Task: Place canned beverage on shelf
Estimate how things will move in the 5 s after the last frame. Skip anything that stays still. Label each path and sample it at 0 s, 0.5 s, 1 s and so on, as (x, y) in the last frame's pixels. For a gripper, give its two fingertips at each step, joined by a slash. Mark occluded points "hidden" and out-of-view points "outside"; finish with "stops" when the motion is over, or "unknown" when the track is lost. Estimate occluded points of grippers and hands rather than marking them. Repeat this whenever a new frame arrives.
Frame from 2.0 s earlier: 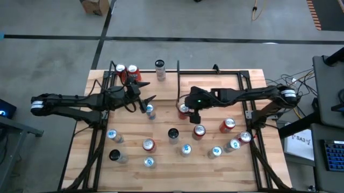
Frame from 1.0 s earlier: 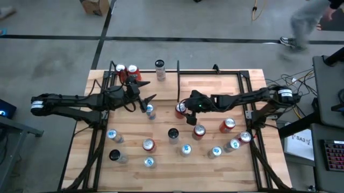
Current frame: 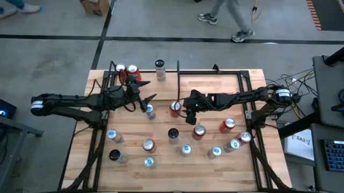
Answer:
red soda can: (175, 109) (175, 109) (175, 109) (175, 109) hidden (166, 95) (162, 92) (157, 88) stops
robot's left gripper: (150, 82)/(156, 93) (148, 79)/(155, 90) (146, 76)/(152, 88) (143, 74)/(149, 85) (138, 70)/(147, 80) (132, 67)/(141, 76) (121, 65)/(132, 74) stops
robot's right gripper: (182, 110)/(183, 105) (177, 102)/(180, 95) (172, 110)/(177, 98) (173, 111)/(178, 100) (174, 109)/(178, 100) (168, 100)/(172, 90) (158, 91)/(162, 81) (156, 88)/(160, 79) (156, 90)/(160, 81) (154, 90)/(158, 78) (159, 87)/(162, 76)

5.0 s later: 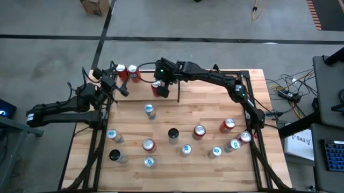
red soda can: (156, 88) (157, 88) (150, 87) (150, 87) (150, 87) (150, 87) (150, 87) (152, 86) (152, 87) (151, 87) (148, 87)
robot's left gripper: (118, 65)/(129, 74) (118, 65)/(130, 74) (118, 65)/(130, 74) (135, 74)/(141, 82) (148, 86)/(148, 86) (153, 86)/(153, 86) (149, 87)/(149, 87) (149, 82)/(149, 82) (148, 84)/(148, 84) (146, 84)/(146, 84) (143, 83)/(143, 83)
robot's right gripper: (159, 87)/(162, 76) (164, 84)/(164, 84) (157, 84)/(157, 84) (165, 83)/(165, 83) (170, 86)/(170, 86) (173, 87)/(173, 87) (178, 87)/(178, 87) (184, 86)/(184, 86) stops

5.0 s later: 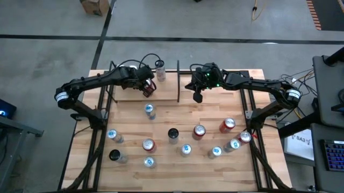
red soda can: (148, 87) (146, 88) (145, 88) (142, 87) (139, 86) (137, 86) stops
robot's left gripper: (143, 83)/(143, 83) (140, 82)/(140, 82) (149, 84)/(149, 84) (146, 82)/(146, 82) (143, 81)/(143, 81) (141, 83)/(141, 83) (139, 83)/(139, 83) (136, 82)/(136, 82) (131, 82)/(131, 82) (129, 80)/(129, 80) (128, 82)/(128, 82)

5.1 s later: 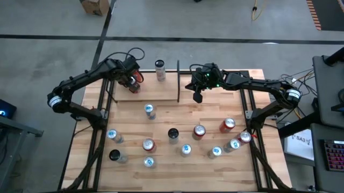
red soda can: (134, 85) (133, 86) (132, 86) (132, 86) (132, 86) (132, 86) (131, 85) (129, 85) (126, 86) stops
robot's left gripper: (128, 83)/(128, 83) (129, 83)/(129, 83) (135, 83)/(135, 83) (137, 86)/(137, 86) (136, 86)/(136, 86) (136, 84)/(136, 84) (129, 78)/(129, 78) (127, 80)/(127, 80) (123, 79)/(123, 79) (127, 85)/(127, 85) (125, 84)/(125, 84)

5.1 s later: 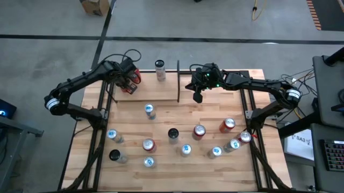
robot's left gripper: (125, 83)/(125, 83) (124, 82)/(124, 82) (122, 82)/(122, 82) (121, 82)/(121, 82) (127, 82)/(127, 82) (146, 94)/(146, 94) (147, 98)/(147, 98) (146, 97)/(146, 97) stops
robot's right gripper: (185, 87)/(185, 87) (185, 87)/(185, 87) (185, 87)/(185, 87) (185, 87)/(185, 87) (184, 86)/(184, 86) (182, 100)/(182, 100) (198, 110)/(198, 110) (205, 124)/(205, 124) (205, 126)/(205, 125) (201, 133)/(202, 122) (200, 136)/(200, 123)

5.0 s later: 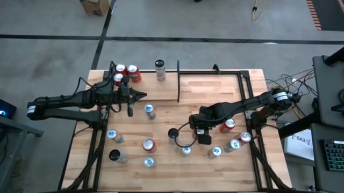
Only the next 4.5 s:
red soda can: (199, 132) (199, 132) (198, 132) hidden (171, 93) (165, 85) (165, 83) (165, 80) stops
robot's left gripper: (147, 94)/(147, 94) (147, 94)/(147, 94) (147, 94)/(147, 94) (147, 93)/(147, 93) (147, 90)/(147, 90) (151, 83)/(154, 93) (158, 79)/(163, 92) (160, 75)/(167, 87) (161, 71)/(170, 82) (161, 70)/(171, 81)
robot's right gripper: (200, 136)/(200, 123) (199, 137)/(200, 125) (199, 135)/(200, 125) (196, 117)/(198, 105) (175, 100)/(178, 88) (168, 91)/(173, 81) (167, 87)/(173, 77) stops

